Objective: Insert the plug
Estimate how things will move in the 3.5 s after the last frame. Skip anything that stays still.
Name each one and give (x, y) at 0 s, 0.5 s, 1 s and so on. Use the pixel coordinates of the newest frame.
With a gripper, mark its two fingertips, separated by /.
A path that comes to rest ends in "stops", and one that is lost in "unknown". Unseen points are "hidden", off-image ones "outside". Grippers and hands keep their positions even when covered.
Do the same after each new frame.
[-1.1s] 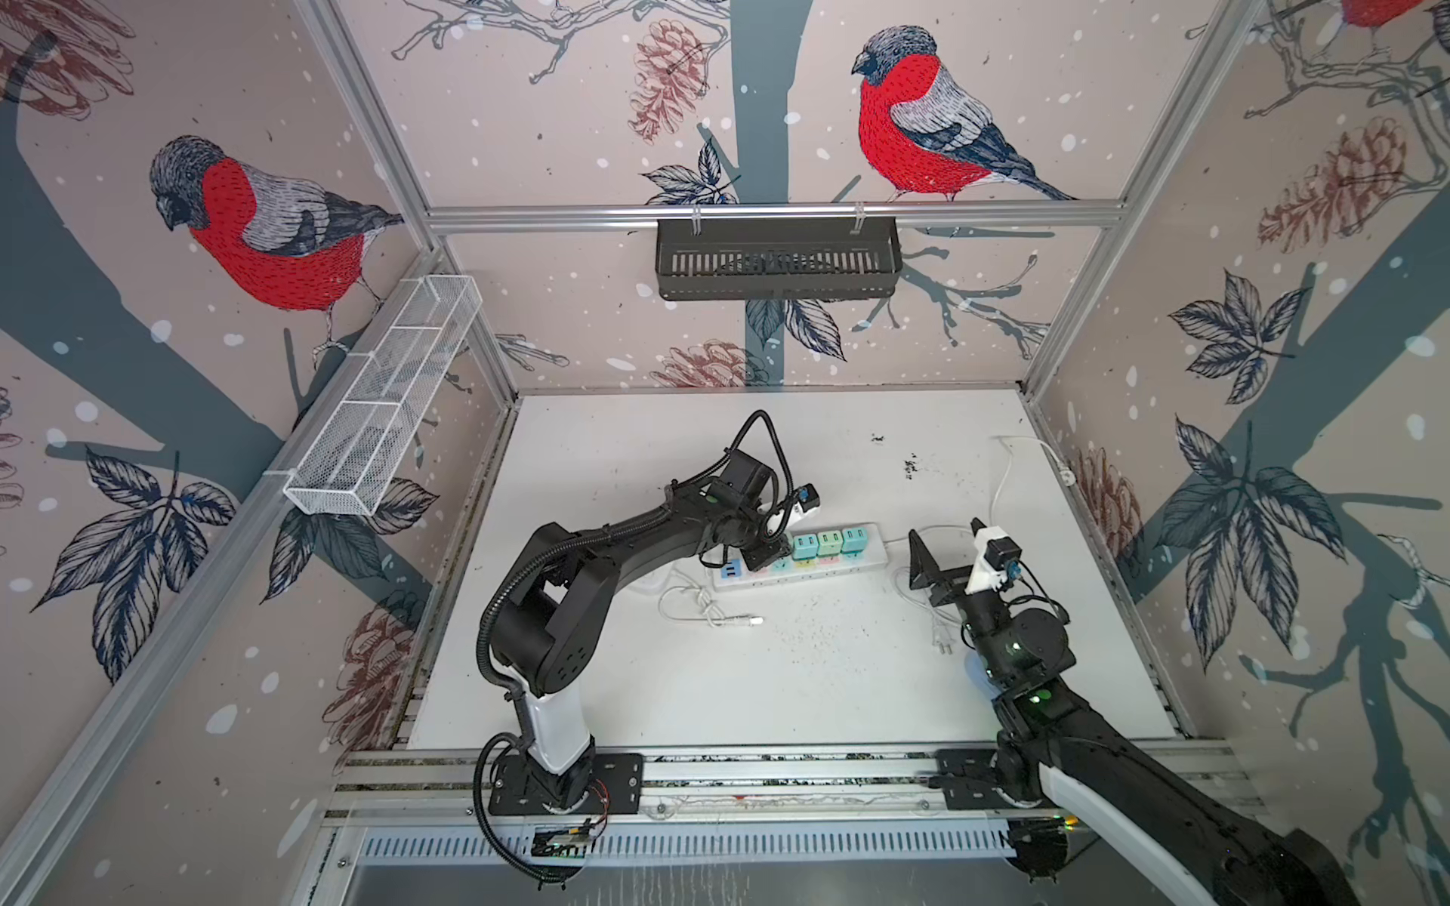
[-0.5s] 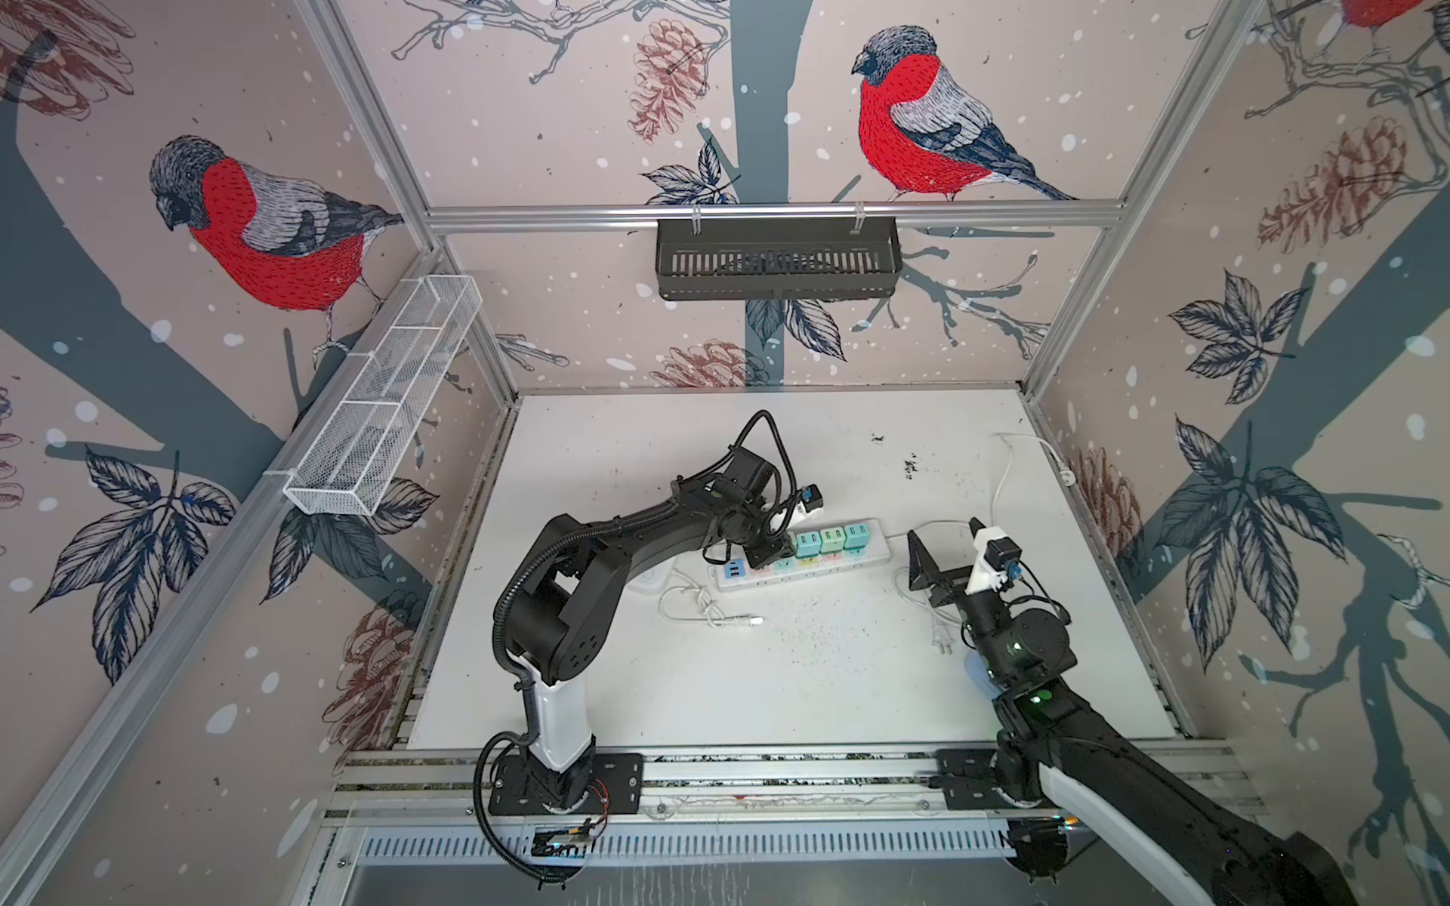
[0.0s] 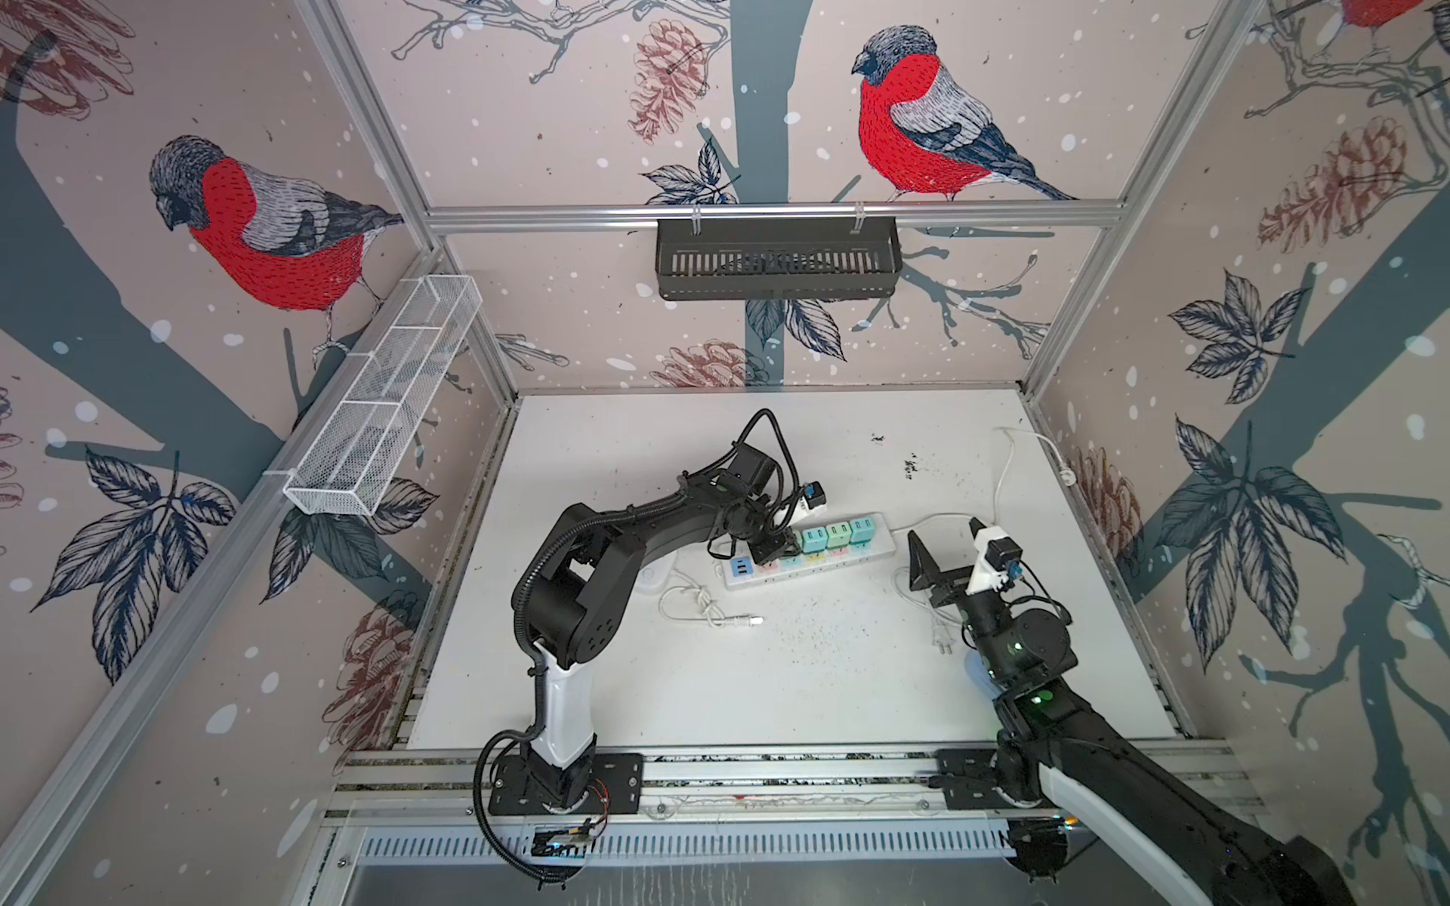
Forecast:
robot's left gripper: (792, 539)/(798, 552) (784, 535)/(794, 559) (753, 499)/(783, 549) (637, 478)/(697, 499) (552, 492)/(617, 485) (524, 538)/(582, 517) (544, 523)/(599, 510) (561, 510)/(616, 504)
robot's right gripper: (912, 533)/(970, 521) (916, 530)/(974, 520) (919, 529)/(978, 520) (966, 507)/(1023, 528) (990, 466)/(1047, 499) (970, 494)/(1031, 515) (982, 499)/(1042, 520) (968, 505)/(1027, 521)

